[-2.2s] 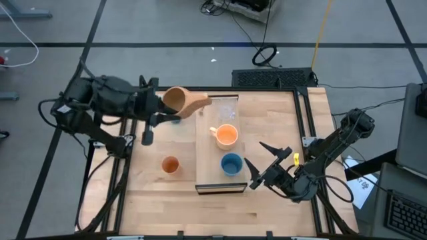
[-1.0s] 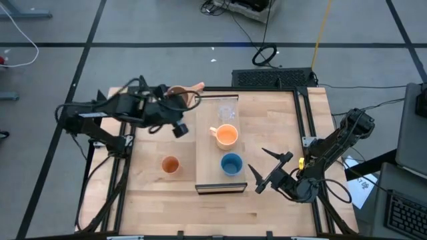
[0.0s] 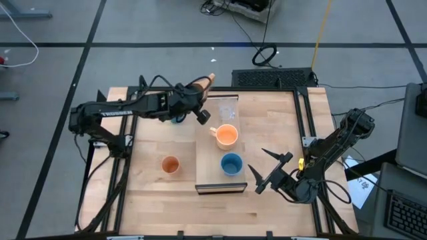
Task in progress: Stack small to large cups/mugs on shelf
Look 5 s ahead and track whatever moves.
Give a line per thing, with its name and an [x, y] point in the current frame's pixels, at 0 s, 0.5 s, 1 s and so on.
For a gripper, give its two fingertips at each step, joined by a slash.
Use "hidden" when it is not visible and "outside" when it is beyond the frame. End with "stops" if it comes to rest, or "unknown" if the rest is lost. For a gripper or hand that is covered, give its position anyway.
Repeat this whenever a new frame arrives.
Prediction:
wooden cup with handle: [198, 91] [203, 97] [202, 103] [203, 105] [204, 107] stops
robot's left gripper: [204, 98]/[205, 99] [207, 104]/[208, 105] [205, 111]/[205, 112] [207, 113]/[208, 114] [211, 114]/[212, 116] [210, 113]/[212, 115] [213, 111]/[215, 113] [208, 106]/[209, 109] [183, 112]/[183, 116] [163, 122]/[163, 125] [159, 145]/[158, 149]

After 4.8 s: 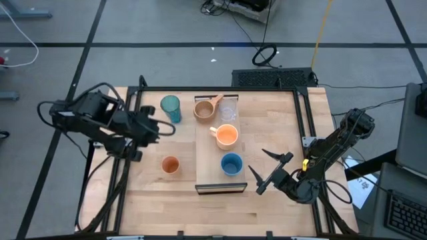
terracotta plastic cup: [171, 165] [171, 165] [171, 165] [171, 165] [171, 165] [171, 165] [170, 165] [169, 165] [170, 162] [173, 155] [177, 148]
robot's left gripper: [160, 138]/[159, 142] [160, 159]/[158, 162] [162, 163]/[160, 167] [163, 161]/[161, 164] [163, 161]/[160, 168] [167, 167]/[163, 176] [169, 169]/[166, 176] [167, 173]/[167, 173] [163, 172]/[163, 172] [162, 163]/[162, 163] [165, 156]/[165, 156]
robot's right gripper: [249, 165]/[262, 150] [249, 166]/[262, 151] [262, 179]/[268, 167] [259, 182]/[259, 181] [255, 180]/[255, 179] stops

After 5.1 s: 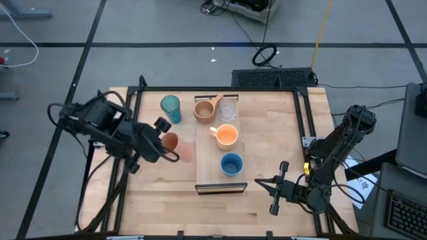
terracotta plastic cup: [177, 147] [187, 133] [194, 138] [195, 138] [196, 139] [199, 138] [202, 136] [204, 135] stops
robot's left gripper: [166, 154]/[166, 154] [175, 141]/[175, 141] [183, 145]/[183, 145] [183, 143]/[183, 143] [183, 142]/[183, 142] [188, 141]/[188, 141] [194, 138]/[193, 139] [197, 138]/[196, 139] [200, 135]/[197, 139] [199, 132]/[195, 139] [189, 123]/[186, 132]

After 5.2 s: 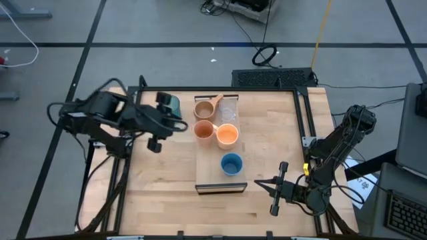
robot's left gripper: [182, 119]/[180, 128] [166, 105]/[167, 114] [163, 95]/[165, 103] [165, 86]/[168, 93] [163, 85]/[167, 91] [160, 88]/[163, 94] [163, 102]/[163, 109] [167, 104]/[166, 114] [170, 104]/[170, 114] [170, 107]/[169, 116] [169, 110]/[169, 117]

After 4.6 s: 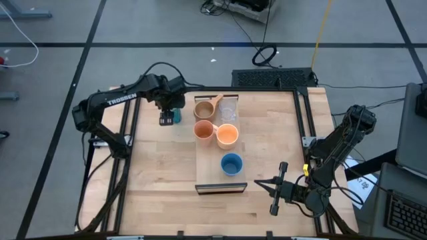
tall teal tumbler: [171, 109] [171, 109] [167, 111] [164, 116] [167, 134] [165, 156] [167, 168] [174, 169] [184, 165] [194, 165] [202, 161]
robot's left gripper: [170, 106]/[170, 116] [169, 110]/[169, 116] [169, 113]/[169, 113] [158, 123]/[158, 123] [161, 139]/[161, 139] [153, 158]/[153, 158] [151, 170]/[151, 170] [156, 170]/[155, 171] [163, 167]/[163, 168] [179, 171]/[179, 171] [188, 165]/[188, 165]

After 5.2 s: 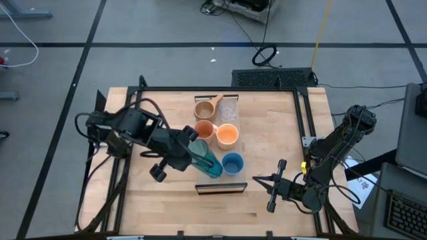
robot's left gripper: [189, 163]/[189, 164] [187, 166]/[187, 166] [187, 166]/[187, 166] [185, 171]/[184, 171] [187, 165]/[186, 165] [185, 167]/[185, 168] [188, 161]/[186, 162] [189, 160]/[186, 161] [192, 158]/[190, 160] [193, 159]/[191, 161] [198, 157]/[192, 162]

